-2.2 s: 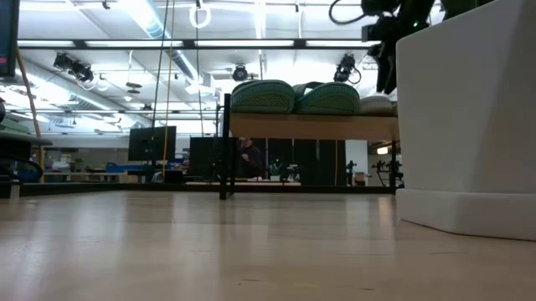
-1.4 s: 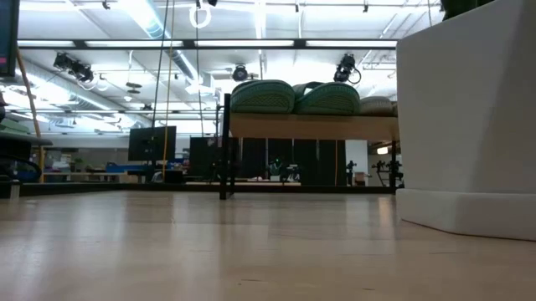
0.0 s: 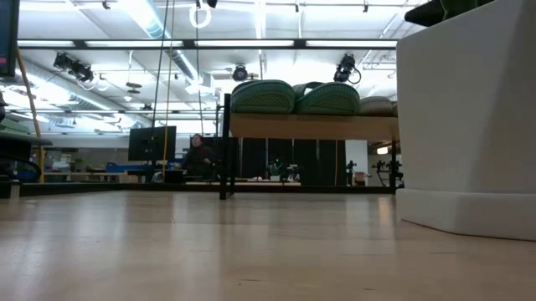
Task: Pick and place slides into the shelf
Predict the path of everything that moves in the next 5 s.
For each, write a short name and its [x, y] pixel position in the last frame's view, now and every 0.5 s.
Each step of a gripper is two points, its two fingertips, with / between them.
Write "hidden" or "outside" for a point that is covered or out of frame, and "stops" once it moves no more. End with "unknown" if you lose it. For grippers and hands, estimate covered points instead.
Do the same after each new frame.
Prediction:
robot's right gripper: [405, 14]/[405, 14] [418, 18]/[418, 18] [423, 33]/[423, 33] [425, 39]/[425, 39] [422, 26]/[422, 26] [423, 30]/[423, 30] [423, 43]/[423, 43] [427, 67]/[427, 67] [426, 75]/[425, 75] [427, 69]/[425, 71] [427, 69]/[425, 70]

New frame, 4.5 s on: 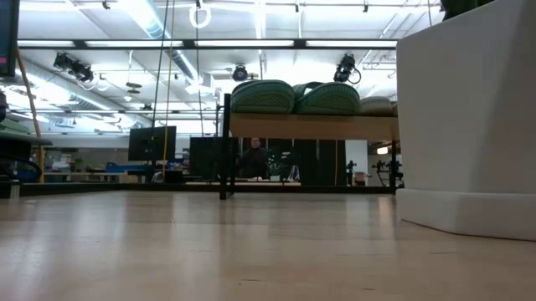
robot's left gripper: outside outside outside [171, 0]/[171, 0] [151, 21]/[151, 21] [156, 32]/[156, 32] [158, 52]/[158, 52] [152, 42]/[152, 42] [140, 36]/[140, 36] [138, 51]/[138, 51] [132, 67]/[131, 67]

